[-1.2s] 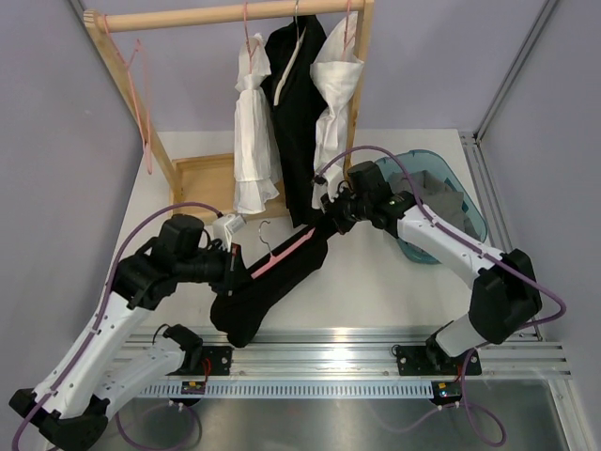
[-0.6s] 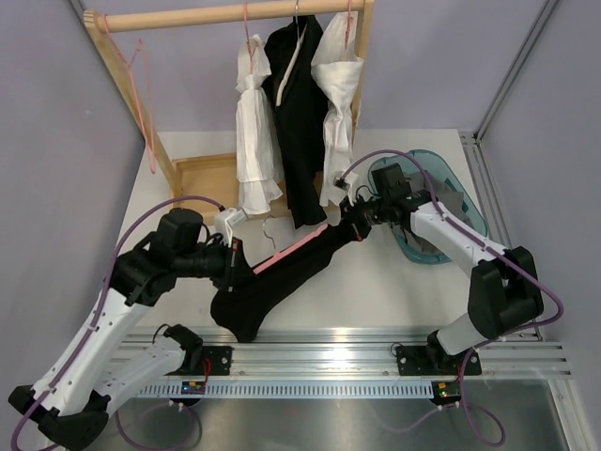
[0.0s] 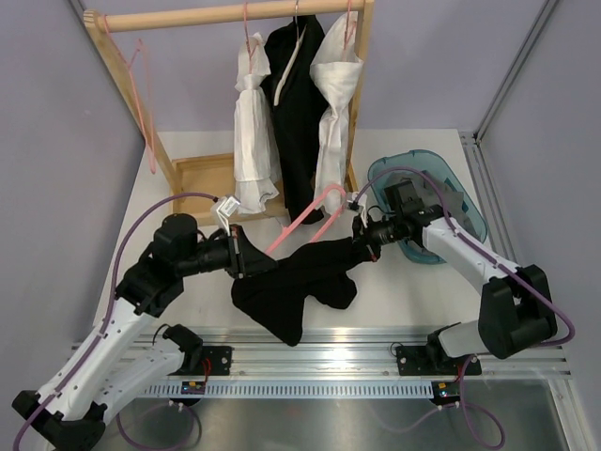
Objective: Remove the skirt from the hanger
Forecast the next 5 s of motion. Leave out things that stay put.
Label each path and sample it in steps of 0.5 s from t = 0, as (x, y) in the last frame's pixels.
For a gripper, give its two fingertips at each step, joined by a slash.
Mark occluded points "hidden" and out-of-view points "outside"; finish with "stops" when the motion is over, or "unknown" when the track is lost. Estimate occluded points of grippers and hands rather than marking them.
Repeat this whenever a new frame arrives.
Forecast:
black skirt: (295, 283) (305, 292) (304, 293) (306, 284) (314, 275) (316, 271) (319, 274) (333, 288) (330, 289) stops
thick pink hanger with metal hook: (295, 235) (320, 224) (326, 210) (328, 187) (326, 170) (315, 162) (303, 157) (294, 147) (238, 162) (195, 168) (183, 135)
robot's left gripper: (277, 263)/(277, 263) (299, 247)/(299, 247) (306, 240)/(306, 240) (315, 218)/(315, 218) (319, 205)/(319, 205) (311, 194)/(311, 194) (309, 189)/(309, 189) (295, 177)/(295, 177) (258, 204)/(258, 204) (181, 203)/(181, 203) (189, 162)/(189, 162)
robot's right gripper: (343, 260)/(343, 260) (338, 281)/(338, 280) (346, 283)/(342, 258) (342, 284)/(337, 249) (324, 276)/(327, 242) (320, 275)/(322, 250) (322, 266)/(322, 265) (344, 284)/(344, 283) (350, 295)/(353, 262) (353, 289)/(359, 256) (355, 284)/(365, 252)

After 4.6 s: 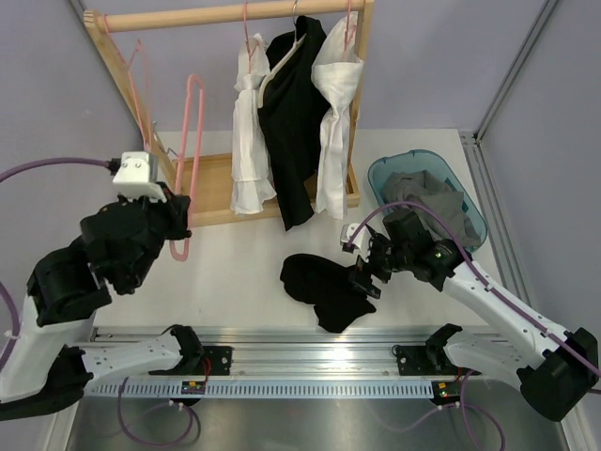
black skirt: (327, 288) (327, 288) (327, 288) (327, 288) (327, 288) (328, 289) (328, 290) (347, 271) (392, 223) (437, 173) (428, 185)
thick pink hanger with metal hook: (186, 167) (181, 123) (182, 80) (165, 55) (168, 50) (163, 61) (157, 73) (156, 77) stops
robot's left gripper: (186, 196)/(187, 196) (191, 143)/(192, 143) (182, 104)/(183, 104) (166, 85)/(167, 85) (169, 81)/(171, 80) (148, 103)/(181, 93) (138, 165)/(176, 159) (163, 237)/(197, 231) (181, 260)/(210, 252) stops
robot's right gripper: (353, 287)/(361, 256) (357, 282)/(367, 250) (357, 283)/(367, 251) (356, 284)/(366, 253) (353, 287)/(362, 256) (337, 292)/(343, 264) (325, 299)/(337, 271) (333, 287)/(333, 287) (367, 266)/(367, 266) (437, 160)/(437, 160) (431, 160)/(431, 160)

